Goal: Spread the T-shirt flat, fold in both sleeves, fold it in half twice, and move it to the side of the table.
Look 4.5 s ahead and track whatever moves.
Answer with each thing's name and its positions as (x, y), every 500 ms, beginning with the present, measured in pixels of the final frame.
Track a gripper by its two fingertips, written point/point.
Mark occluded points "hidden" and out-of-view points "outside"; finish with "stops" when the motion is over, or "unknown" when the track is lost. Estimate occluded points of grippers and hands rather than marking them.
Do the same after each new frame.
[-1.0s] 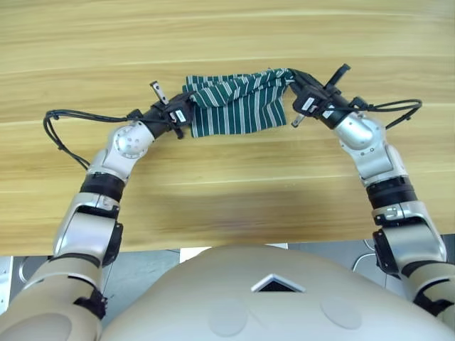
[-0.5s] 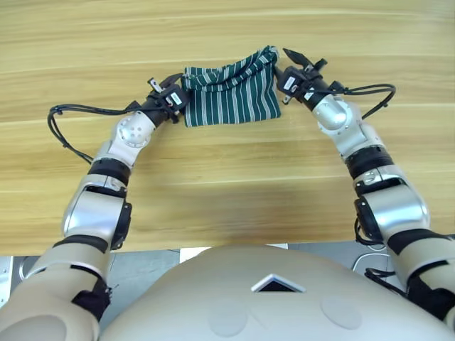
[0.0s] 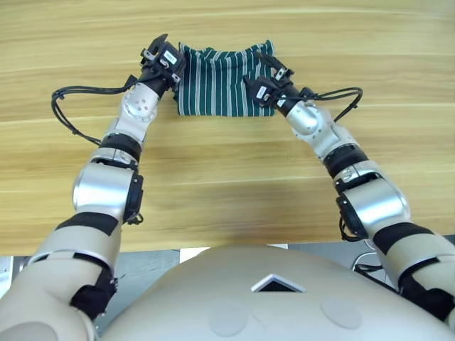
green striped T-shirt: (225, 82) (218, 81) (215, 81) (215, 81) (215, 81) (226, 86) (227, 128) (263, 95) (371, 84) (418, 104)
left gripper: (168, 34)/(183, 51) (118, 28)/(140, 33) (88, 28)/(114, 25) (89, 38)/(116, 32) (92, 39)/(119, 33) (105, 35)/(133, 30) (107, 29)/(136, 24) (106, 27)/(136, 22) (120, 30)/(147, 27) (167, 39)/(191, 42)
right gripper: (242, 75)/(254, 52) (224, 62)/(239, 38) (224, 51)/(235, 27) (250, 45)/(247, 21) outside (236, 71)/(237, 65) (221, 105)/(234, 80) (259, 82)/(264, 69) (332, 66)/(338, 60) (292, 57)/(311, 51)

